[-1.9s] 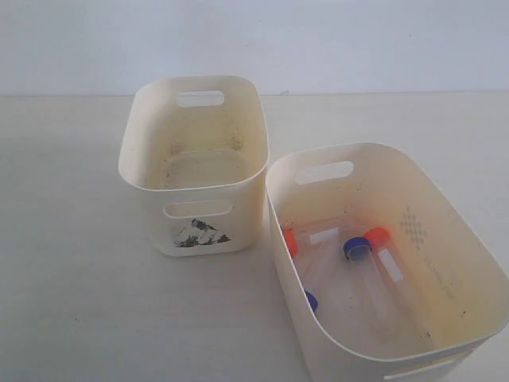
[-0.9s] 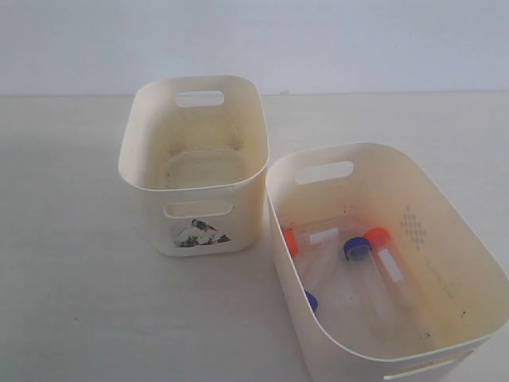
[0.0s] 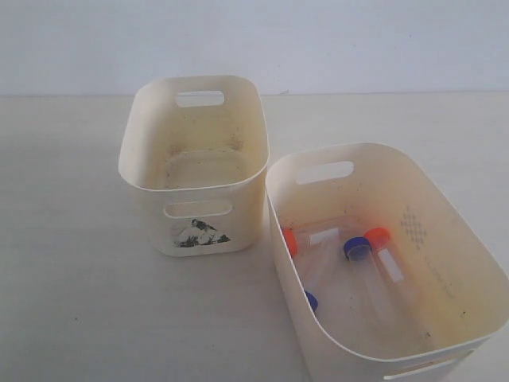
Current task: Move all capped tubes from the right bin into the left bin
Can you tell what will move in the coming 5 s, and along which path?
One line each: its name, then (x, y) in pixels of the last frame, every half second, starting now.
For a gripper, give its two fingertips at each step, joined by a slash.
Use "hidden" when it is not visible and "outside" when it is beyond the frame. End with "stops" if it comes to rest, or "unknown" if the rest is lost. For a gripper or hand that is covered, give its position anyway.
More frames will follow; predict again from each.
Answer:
blue-capped clear tube A: (371, 283) (371, 283) (371, 283) (371, 283) (371, 283) (371, 283) (371, 283) (371, 283) (371, 283) (376, 268) (356, 176)
orange-capped clear tube A: (320, 236) (320, 236) (320, 236) (320, 236) (320, 236) (320, 236) (320, 236) (320, 235) (324, 234) (331, 231) (334, 231)
blue-capped clear tube B: (319, 275) (319, 275) (319, 275) (319, 275) (319, 275) (319, 275) (319, 275) (319, 275) (321, 275) hidden (317, 302)
orange-capped clear tube B: (393, 270) (393, 270) (393, 270) (393, 270) (393, 270) (393, 270) (393, 270) (393, 270) (394, 270) hidden (404, 275)
robot's right gripper: outside (507, 97)/(507, 97) (488, 91)/(488, 91) (409, 157)/(410, 157) (384, 207)/(384, 207) (367, 239)/(367, 239) (355, 263)/(356, 263) (337, 276)/(377, 263) (351, 303)/(391, 289) (367, 306)/(393, 297) (354, 190)/(383, 181)

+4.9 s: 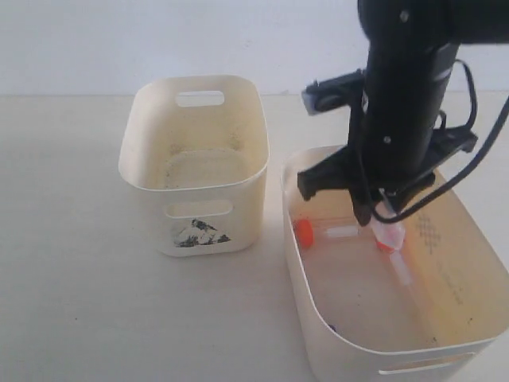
blue-capped clear tube A: (383, 205) (248, 60) (223, 111) (231, 134) (239, 157) (247, 180) stops
robot's right gripper: (360, 220)/(388, 211) (230, 68)/(258, 69) (204, 110)/(239, 106) (240, 74)/(240, 74) (349, 168)/(349, 168) (381, 264)/(381, 264) (358, 249)/(358, 249) (340, 255)/(341, 255) (368, 235)/(368, 235) (344, 245)/(337, 194) (337, 255)/(330, 202)

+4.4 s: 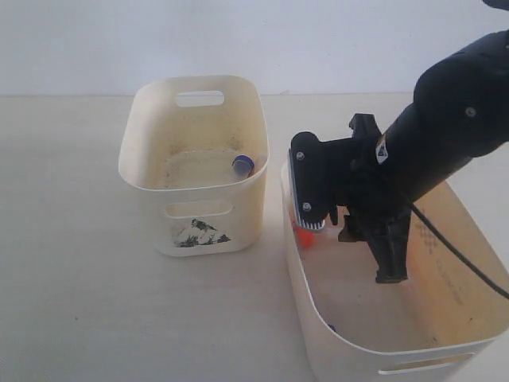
blue-capped clear tube B: (317, 302) (314, 302) (311, 302) (309, 302) (309, 302) (309, 302) (309, 302) (309, 302) (308, 298) (292, 289) (289, 285)
orange-capped clear tube B: (404, 275) (403, 276) (403, 277) (402, 278) (401, 280) (401, 280) (401, 280) (401, 280) (400, 278) (392, 283) (390, 283)
cream bin with checkered print: (393, 265) (390, 266) (388, 266) (386, 267) (386, 267) (386, 267) (386, 267) (386, 266) (384, 263) (362, 261) (356, 260)
robot's right gripper: (346, 236)/(341, 203) (339, 257)/(332, 204) (326, 264)/(320, 214) (334, 255)/(333, 207) (339, 249)/(339, 202) (333, 247)/(336, 201) (333, 257)/(334, 212) (332, 256)/(334, 211) (328, 258)/(333, 215) (320, 241)/(325, 214) (320, 240)/(324, 215)

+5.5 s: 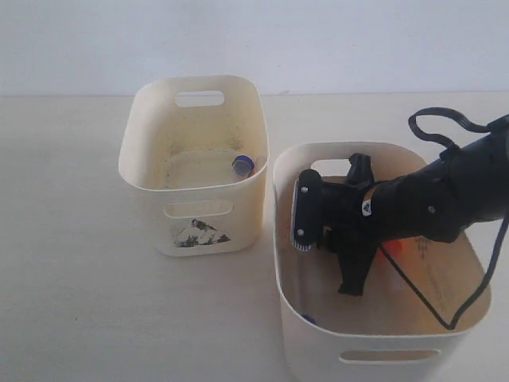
orange-capped clear tube A: hidden hidden hidden (218, 50) (188, 91) (172, 170) stops
robot's right gripper: (326, 242)/(328, 218) (343, 218)/(347, 192) (324, 176)/(336, 145) (234, 48)/(262, 28) (174, 45)/(197, 35) (211, 28)/(212, 28) (371, 165)/(372, 165) (367, 243)/(367, 243) (341, 276)/(341, 276) (294, 276)/(370, 279) (287, 289)/(367, 297)

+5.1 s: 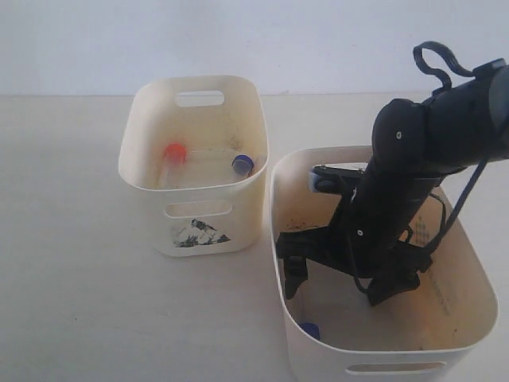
blue-capped clear tube B: (305, 301) (307, 299) (336, 289) (340, 237) (318, 103) (262, 71) (220, 168) (207, 181) (194, 194) stops
robot's right gripper: (289, 293)/(368, 300) (293, 289)/(361, 296) (314, 290)/(340, 292) (312, 240)/(339, 239) (298, 85)/(327, 84) (223, 38)/(250, 38) (239, 44)/(240, 44) (440, 135)/(442, 135) (364, 203)/(365, 203) (359, 238)/(360, 238) (388, 266)/(390, 265)

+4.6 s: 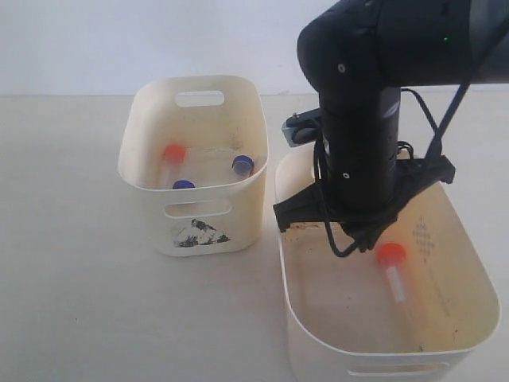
robot's right gripper: (362, 242)/(363, 241) (389, 267)/(390, 266) (384, 280)/(385, 280) (391, 286)/(392, 286) (380, 285)/(381, 284) (390, 294)/(393, 292) (350, 312)/(434, 282) (343, 318)/(426, 289) (337, 315)/(419, 286) (372, 308)/(420, 290) (367, 306)/(395, 297)

